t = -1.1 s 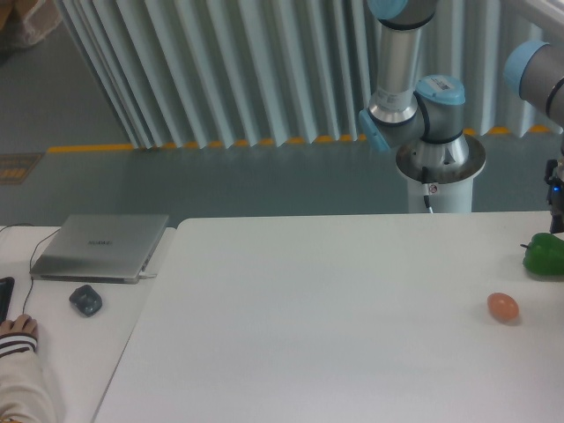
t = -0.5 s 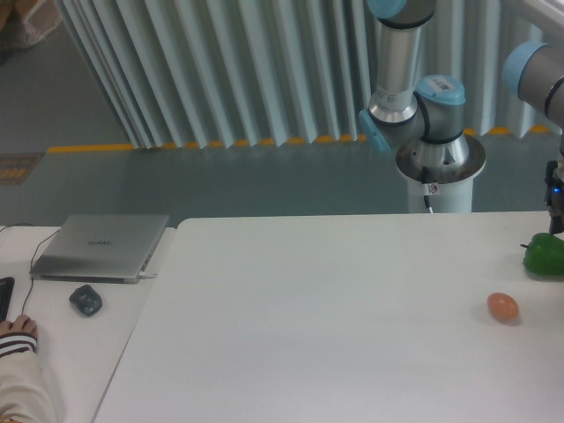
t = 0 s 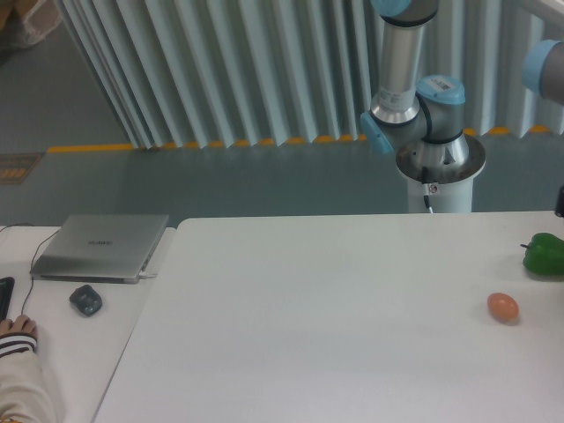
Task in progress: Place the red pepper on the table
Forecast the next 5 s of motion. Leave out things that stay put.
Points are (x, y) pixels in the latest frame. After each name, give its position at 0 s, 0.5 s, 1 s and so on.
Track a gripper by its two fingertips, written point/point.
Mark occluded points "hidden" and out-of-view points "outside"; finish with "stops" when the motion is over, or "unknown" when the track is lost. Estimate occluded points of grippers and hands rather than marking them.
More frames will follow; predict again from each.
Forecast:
gripper: outside outside outside outside outside outside outside outside outside/(553, 281) (492, 330)/(473, 325) (472, 344)/(454, 337)

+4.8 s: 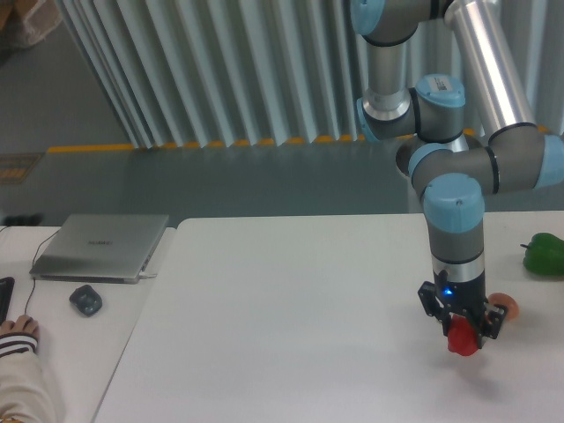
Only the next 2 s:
red bell pepper: (463, 336) (482, 335) (516, 332) (511, 327) (511, 327)
brown egg: (503, 307) (503, 307) (506, 298) (491, 283) (480, 283)
gripper: (472, 343)/(455, 336) (487, 346)/(440, 326) (502, 321)/(456, 299) (539, 284)/(518, 246) (538, 283)/(522, 243)

